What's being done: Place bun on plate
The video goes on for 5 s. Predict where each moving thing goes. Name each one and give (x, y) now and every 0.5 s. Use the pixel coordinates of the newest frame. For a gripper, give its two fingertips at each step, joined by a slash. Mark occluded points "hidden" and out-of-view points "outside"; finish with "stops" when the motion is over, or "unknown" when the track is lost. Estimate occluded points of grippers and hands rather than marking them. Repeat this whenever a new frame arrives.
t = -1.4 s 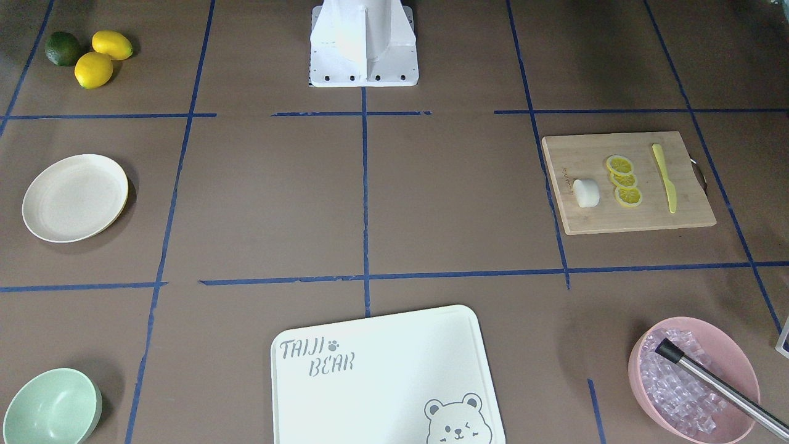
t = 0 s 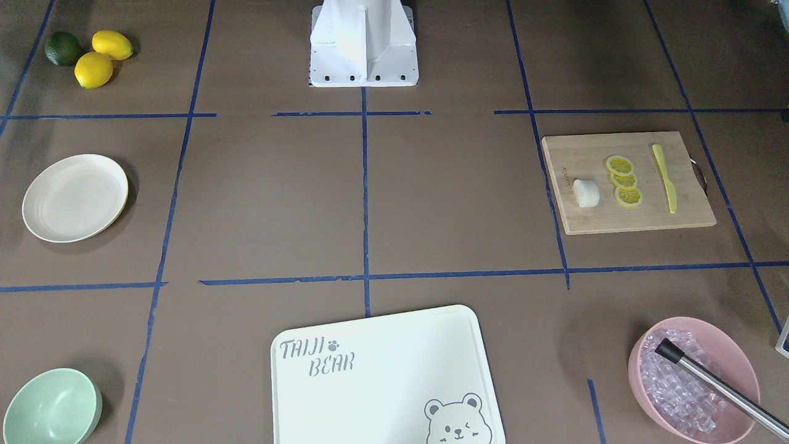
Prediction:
white round plate: (75, 197) (75, 197) (75, 197) (78, 196) (112, 193) (190, 192) (268, 190) (311, 193) (351, 196) (375, 197) (375, 197)
robot's right gripper: outside (34, 186)/outside (46, 190)/(14, 196) (49, 196)/(29, 199) (48, 196)/(45, 196) (99, 188)/(97, 189) (221, 194)/(219, 195) (315, 194)/(313, 195) (334, 192)/(331, 193) (313, 189)/(280, 189) (182, 189)/(128, 198)

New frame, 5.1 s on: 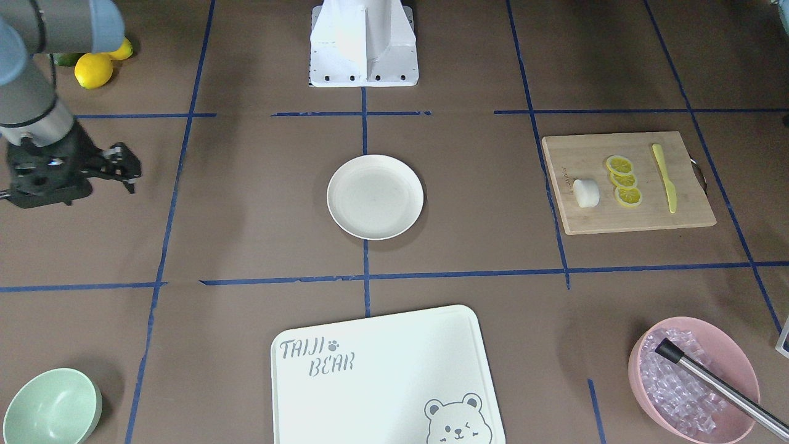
small white bun: (587, 192) (587, 192) (587, 192) (587, 192) (587, 192) (587, 192) (587, 192) (556, 191) (507, 190) (456, 189) (403, 194)
robot's left gripper: outside/(786, 124) outside/(788, 133) outside (765, 183)/(718, 169) (679, 183)/(636, 179) (617, 184)/(576, 184) (598, 188)/(561, 188) (580, 189)/(566, 189) (550, 192)/(545, 192) (452, 183)/(446, 184) (375, 187)/(367, 188)
robot's right gripper: (129, 189)/(72, 200) outside outside outside stops

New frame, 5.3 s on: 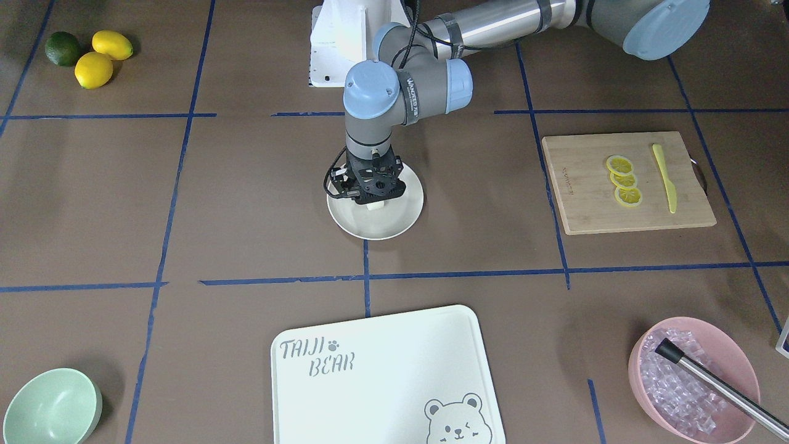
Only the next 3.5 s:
robot's left gripper: (374, 191)/(355, 195) (384, 191)/(345, 198) (422, 191)/(380, 193) (537, 188)/(494, 178) (723, 171)/(677, 158) outside/(782, 130) outside outside

